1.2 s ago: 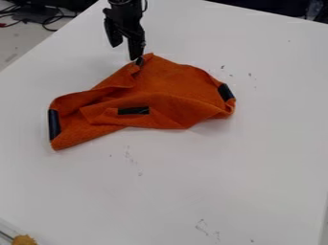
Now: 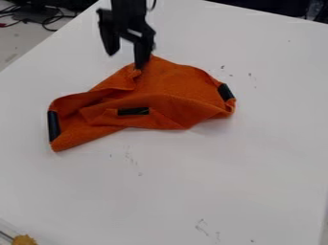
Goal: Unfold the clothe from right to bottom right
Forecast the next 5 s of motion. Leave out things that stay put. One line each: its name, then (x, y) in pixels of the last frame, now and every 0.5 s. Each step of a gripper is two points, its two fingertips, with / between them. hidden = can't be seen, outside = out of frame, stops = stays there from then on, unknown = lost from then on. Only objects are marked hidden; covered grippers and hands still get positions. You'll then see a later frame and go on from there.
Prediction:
orange cloth with black tape: (142, 100) (142, 100) (143, 100) (143, 99) (147, 103) (151, 108) stops
black robot gripper: (112, 55)/(139, 69) (118, 105)/(151, 118) (125, 112)/(154, 123) (126, 113)/(148, 121) (132, 110)/(146, 115) (139, 109)/(150, 113) (138, 110)/(149, 115) (139, 113)/(151, 118) (134, 113)/(159, 121) (136, 112)/(152, 118) (139, 111)/(149, 116)

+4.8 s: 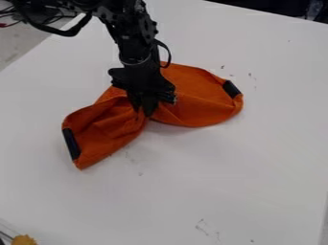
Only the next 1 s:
orange cloth with black tape: (150, 108) (153, 111) (155, 124)
black robot gripper: (137, 111)/(148, 117) (142, 110)/(152, 116) (150, 127)/(160, 133)

